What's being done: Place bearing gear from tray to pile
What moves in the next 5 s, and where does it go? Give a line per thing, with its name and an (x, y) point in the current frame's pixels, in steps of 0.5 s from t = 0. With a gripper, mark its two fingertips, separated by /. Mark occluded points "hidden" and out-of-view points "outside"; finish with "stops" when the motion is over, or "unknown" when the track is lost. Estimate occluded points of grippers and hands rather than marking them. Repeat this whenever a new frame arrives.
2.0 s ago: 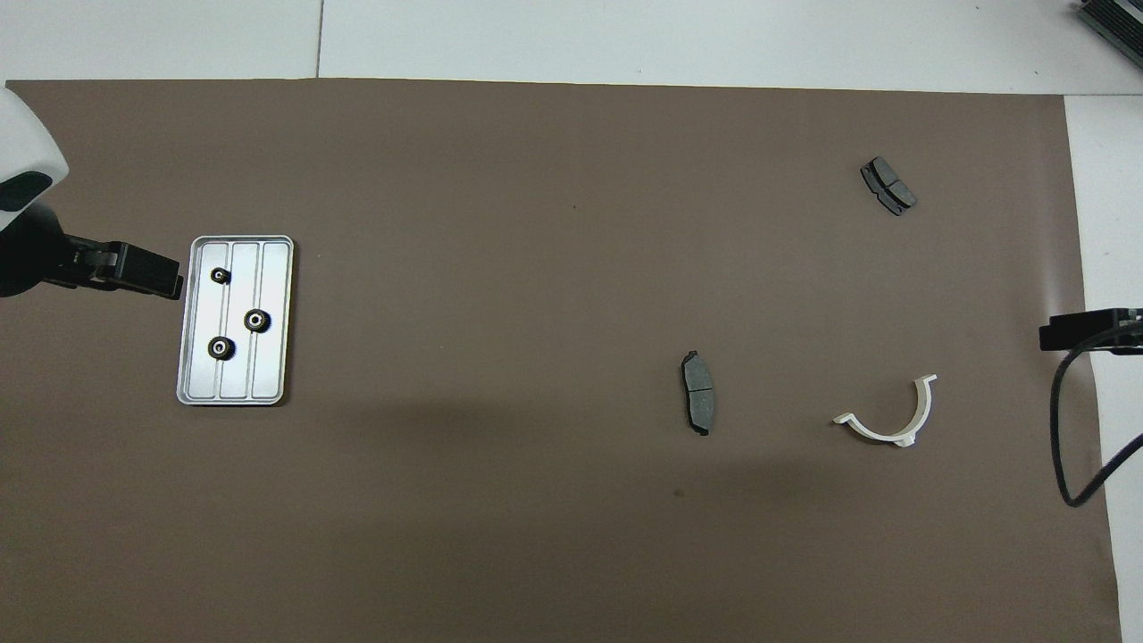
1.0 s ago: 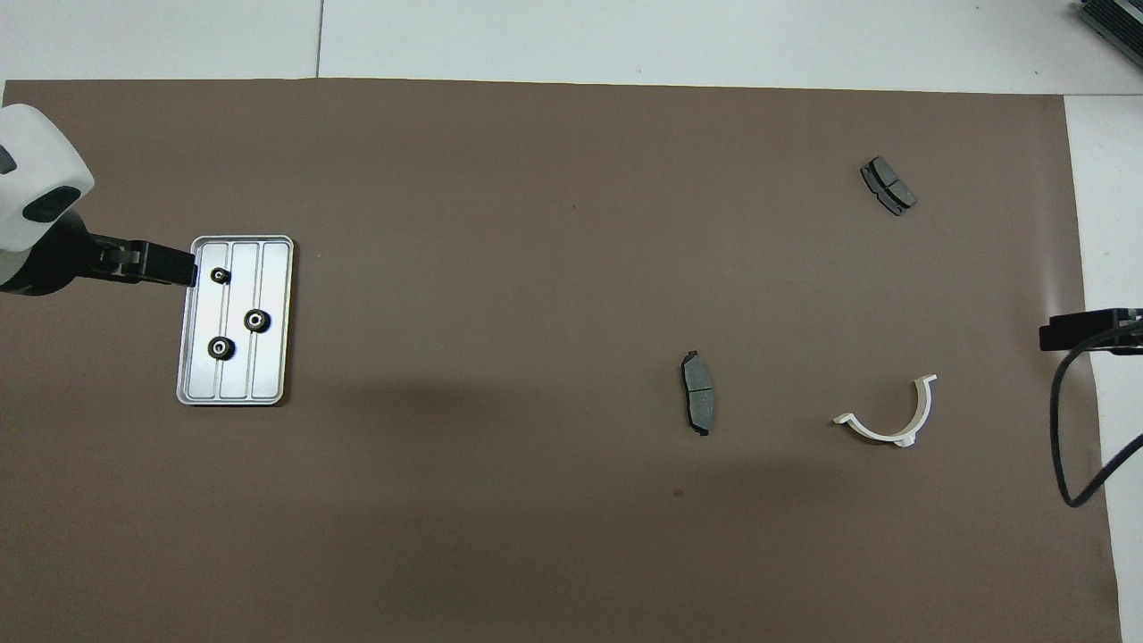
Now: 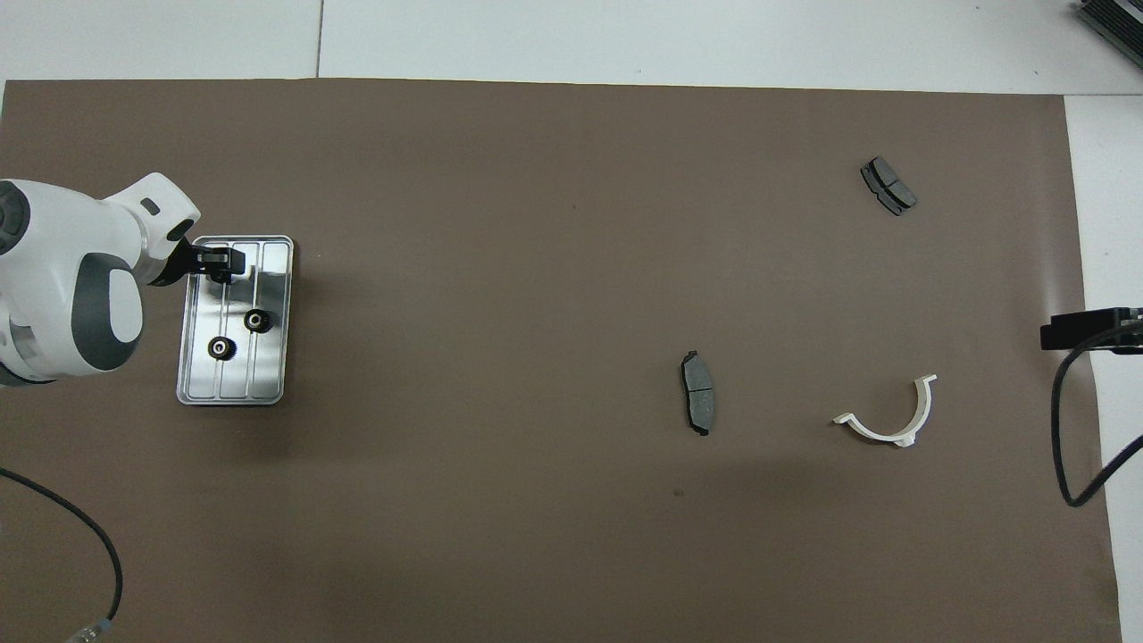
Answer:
small black bearing gear: (220, 275) (220, 275) (220, 275) (223, 271) (341, 242) (546, 275) (586, 277) hidden (568, 288) stops
robot's left gripper: (237, 263)/(186, 263) (233, 272)/(207, 272) (229, 272)/(213, 272) (223, 257)/(207, 257) (337, 235)/(320, 235) (535, 279)/(519, 282) (571, 281)/(556, 283) (584, 268)/(538, 275) (446, 219)/(376, 238) (274, 235)/(204, 239) (265, 291)/(202, 288)
robot's right gripper: outside/(1053, 336) outside/(1053, 336) outside/(1071, 333) outside/(1063, 331) outside/(1063, 318) outside/(1051, 312) (1130, 318)/(1032, 305) (1092, 318)/(1000, 305) (1075, 304)/(983, 294) (921, 222)/(831, 218) (727, 166)/(653, 163)

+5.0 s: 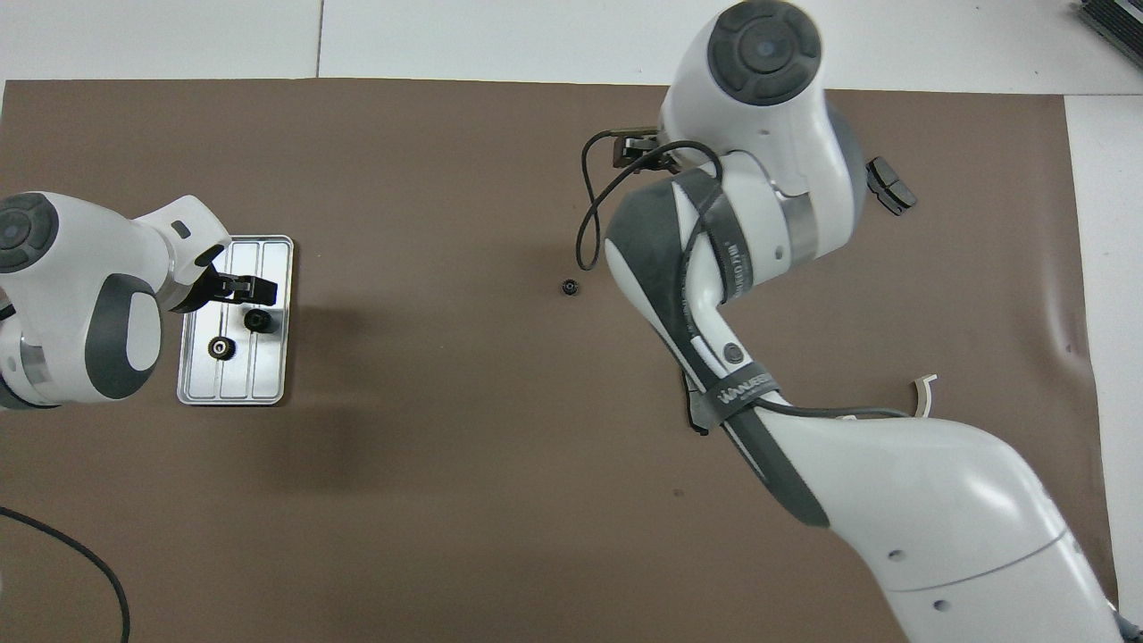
black bearing gear: (257, 320) (257, 320) (251, 313) (232, 293) (220, 276) (220, 271) (220, 271) (223, 271) (243, 266) (346, 248) (513, 246)
robot's left gripper: (266, 294)/(204, 291) (266, 309)/(232, 307) (265, 316)/(242, 314) (254, 299)/(230, 297) (231, 265)/(205, 264) (233, 265)/(207, 264) (234, 266)/(208, 265) (237, 266)/(211, 265) (246, 264)/(221, 263) (346, 236)/(320, 238) (538, 237)/(514, 243)
robot's right gripper: (711, 167)/(638, 164) (597, 201)/(531, 197) (603, 235)/(541, 229) (616, 265)/(558, 252) (595, 287)/(546, 278) (596, 285)/(560, 279) (586, 283)/(560, 278) (582, 285)/(562, 281) (578, 287)/(563, 284) (656, 245)/(641, 243) (810, 206)/(794, 204)

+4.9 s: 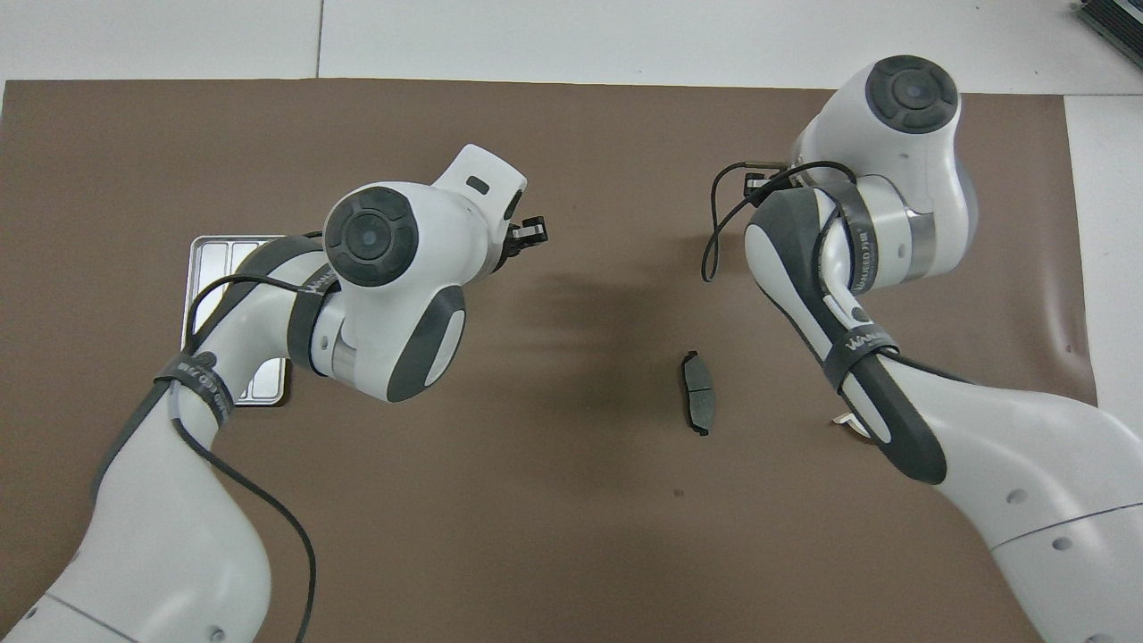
black bearing gear: (513, 246) hidden hidden hidden (566, 273) (566, 273) hidden hidden hidden hidden hidden
robot's left gripper: (512, 236)/(488, 241) (580, 245)/(557, 250) (579, 261)/(558, 266) (580, 264)/(554, 269) (507, 219)/(441, 241) (309, 212)/(240, 235) (233, 281)/(169, 300) (239, 324)/(200, 335) (240, 328)/(203, 338) (238, 333)/(201, 342) (232, 339)/(207, 345)
robot's right gripper: (783, 210)/(766, 208) (867, 215)/(851, 212) (865, 236)/(828, 231) (838, 222)/(778, 208) (711, 227)/(652, 216) (608, 267)/(550, 262) (593, 274)/(543, 272) (593, 270)/(554, 268) (586, 275)/(557, 274) (586, 271)/(564, 271) (663, 236)/(641, 234)

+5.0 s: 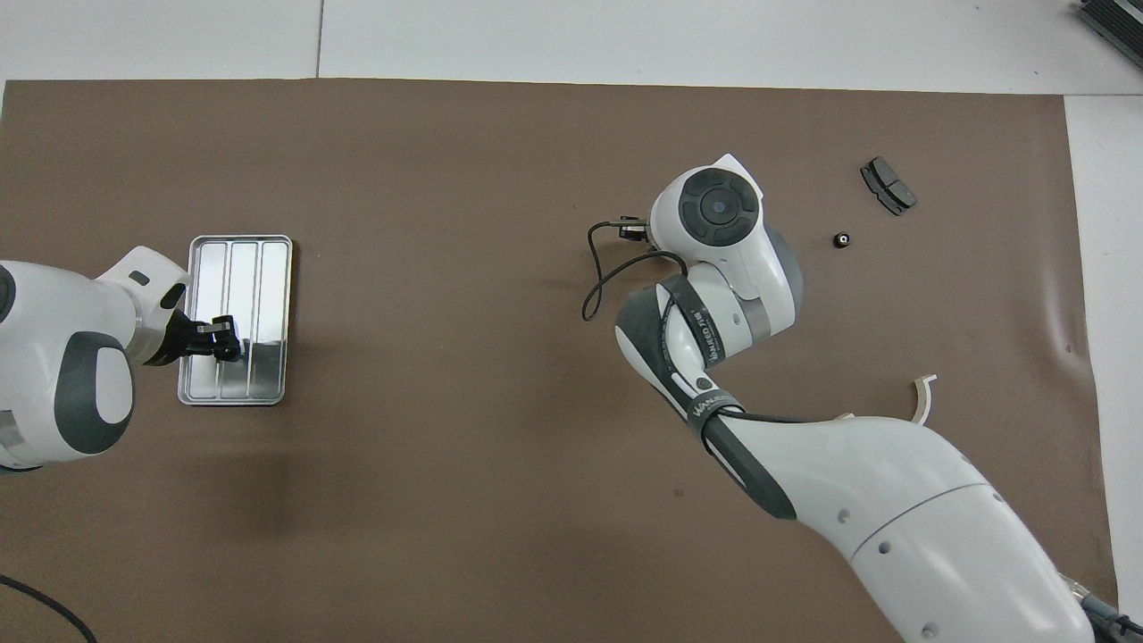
black bearing gear: (225, 350) (225, 350) (228, 353) (241, 309) (351, 257) (528, 251) (595, 259) hidden (580, 275) (580, 275) hidden
robot's left gripper: (232, 339)/(206, 345) (236, 338)/(199, 346) (235, 349)/(213, 353) (225, 311)/(201, 315) (345, 254)/(320, 258) (549, 253)/(526, 260) (591, 276)/(569, 282) (600, 264)/(549, 278) (481, 210)/(414, 227) (310, 221)/(233, 218) (192, 249)/(115, 235)
robot's right gripper: (673, 235)/(651, 233) (794, 236)/(771, 233) (815, 284)/(793, 277) (823, 306)/(785, 292) (842, 288)/(782, 265) (834, 225)/(773, 205) (790, 223)/(728, 208) (739, 227)/(676, 215) (702, 223)/(641, 215) (619, 245)/(565, 247) (596, 266)/(552, 270)

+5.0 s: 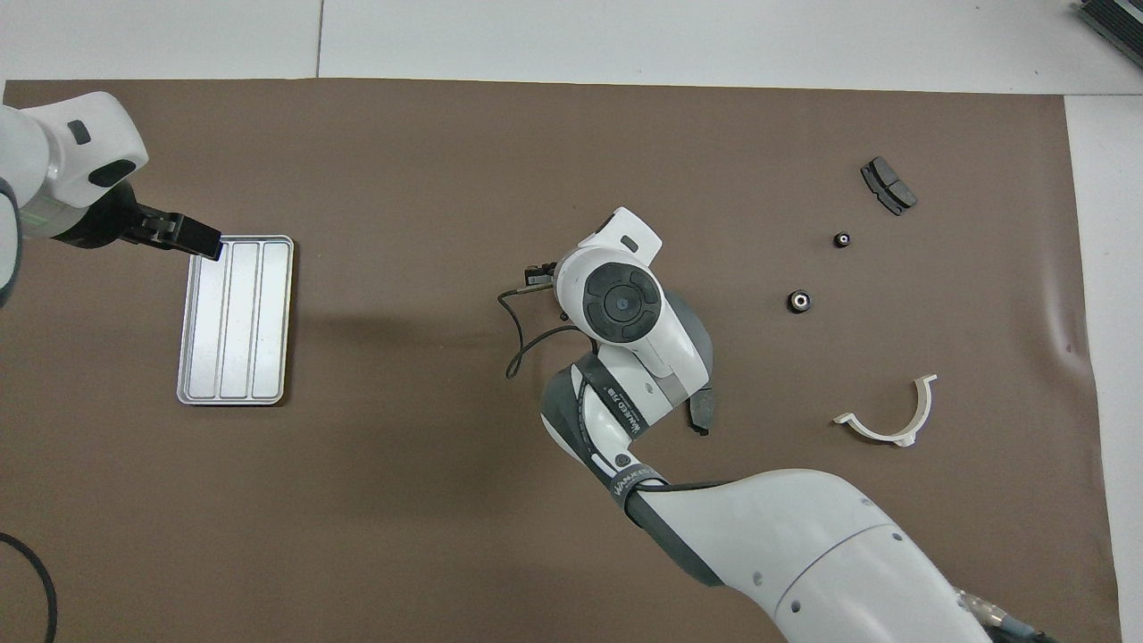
robot's left gripper: (201, 249)/(124, 234) (122, 238)/(36, 227) (162, 269)/(66, 261) (165, 300)/(69, 294) (150, 322)/(50, 316) (157, 336)/(58, 329) stops
robot's right gripper: (595, 265)/(551, 269) (598, 269)/(569, 272) (598, 269)/(576, 271) (685, 215)/(662, 215) (785, 187)/(762, 187) (807, 188)/(771, 188) (839, 190)/(775, 188) (927, 206)/(847, 197) (1070, 247)/(979, 234) (1091, 248)/(999, 232) (1075, 270)/(984, 258)

